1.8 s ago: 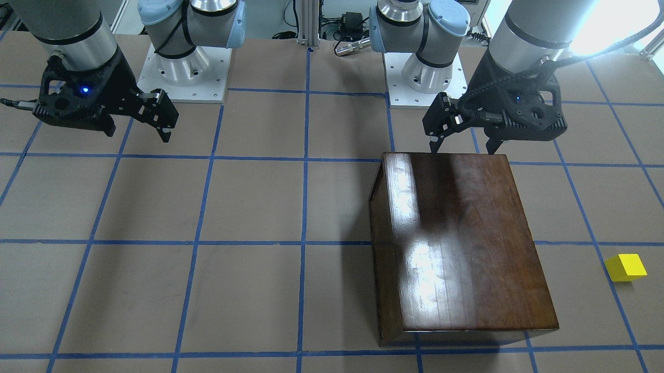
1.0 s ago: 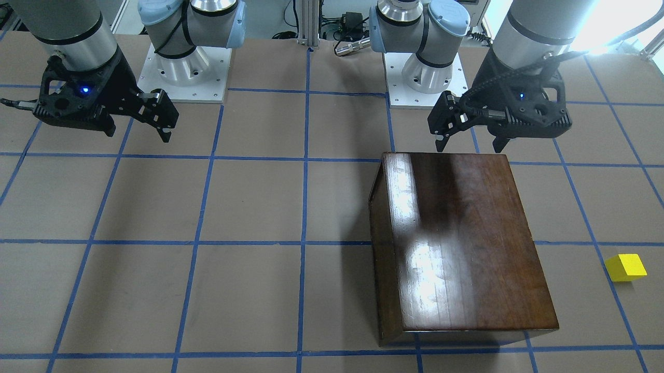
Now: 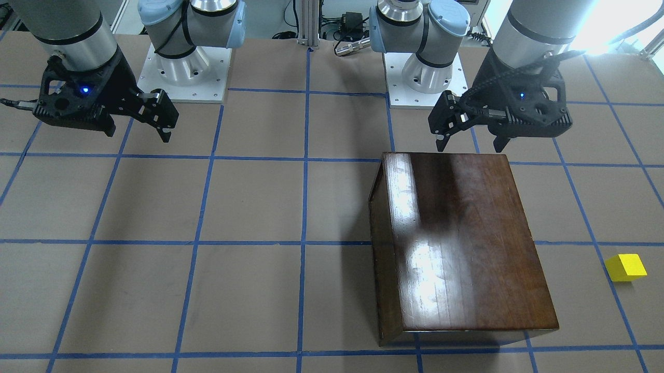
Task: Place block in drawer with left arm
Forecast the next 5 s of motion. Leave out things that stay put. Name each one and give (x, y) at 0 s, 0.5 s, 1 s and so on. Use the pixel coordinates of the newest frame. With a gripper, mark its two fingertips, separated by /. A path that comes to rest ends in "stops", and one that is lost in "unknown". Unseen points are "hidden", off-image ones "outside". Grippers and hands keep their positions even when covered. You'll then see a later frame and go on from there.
robot's left gripper: (492, 149)/(440, 148) (491, 149)/(439, 148) (492, 149)/(439, 148) (529, 158)/(478, 158) (573, 174)/(524, 172) (604, 192)/(559, 185) (605, 207)/(569, 200) (589, 225)/(560, 217) (566, 235)/(541, 227) (555, 241)/(532, 233) (550, 248)/(528, 241)

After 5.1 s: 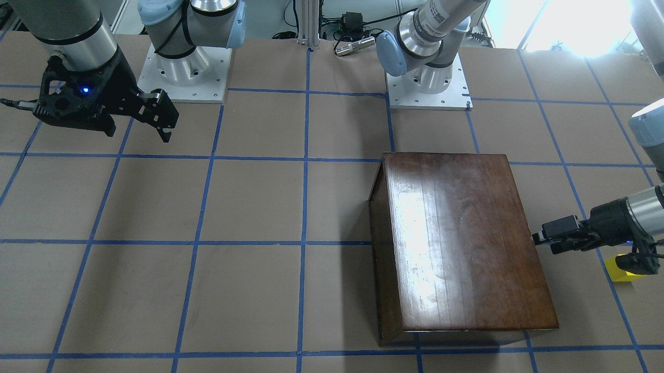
wooden drawer: hidden hidden hidden (505, 246) (510, 246) (516, 246) (522, 246) (529, 246) (538, 246) (545, 246) (551, 246)
robot's left gripper: (549, 249)/(527, 242) (543, 252)/(521, 245) (542, 253)/(521, 246) (542, 252)/(524, 247) (548, 251)/(530, 246) (559, 251)/(540, 246) (567, 249)/(547, 245) (574, 247)/(553, 243) (583, 245)/(561, 241) (591, 242)/(568, 238) (597, 239)/(574, 236)

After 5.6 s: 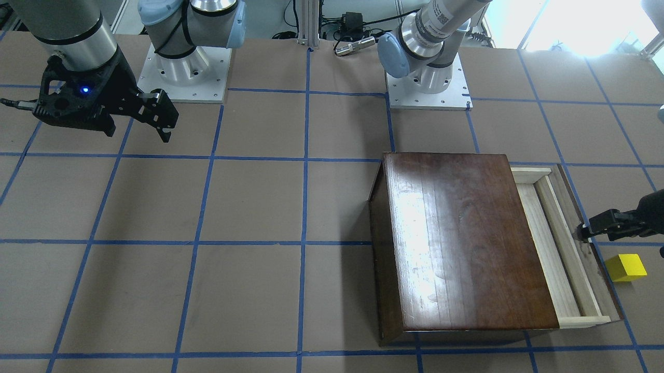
robot's left gripper: (607, 237)/(582, 234) (615, 233)/(589, 230) (635, 233)/(608, 231) (654, 244)/(623, 242) (659, 256)/(627, 253) (655, 263)/(624, 260) (648, 266)/(618, 263) (643, 270)/(613, 267) (639, 270)/(611, 267) stops

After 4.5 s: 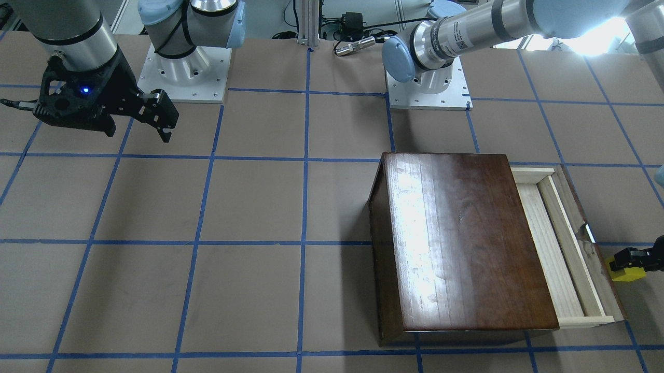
yellow block: (626, 267) (630, 265) (638, 260) (638, 250) (629, 235) (620, 221) (604, 217) (580, 224) (563, 230) (554, 235) (552, 236)
robot's left gripper: (634, 270)/(611, 268) (634, 270)/(615, 268) (645, 264)/(625, 262) (663, 242)/(641, 240) outside/(644, 208) (642, 207)/(617, 207) (604, 219)/(580, 221) (581, 223)/(558, 225) (569, 231)/(546, 232) (560, 235)/(538, 236) (561, 235)/(536, 237)

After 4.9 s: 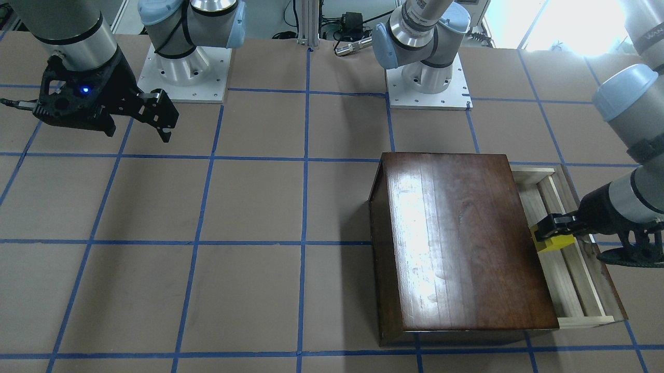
robot's left gripper: (560, 236)/(537, 237) (572, 233)/(533, 235) (579, 225)/(538, 227) (592, 189)/(547, 190) (597, 144)/(548, 144) (574, 133)/(523, 132) (514, 135)/(463, 135) (477, 134)/(427, 133) stops

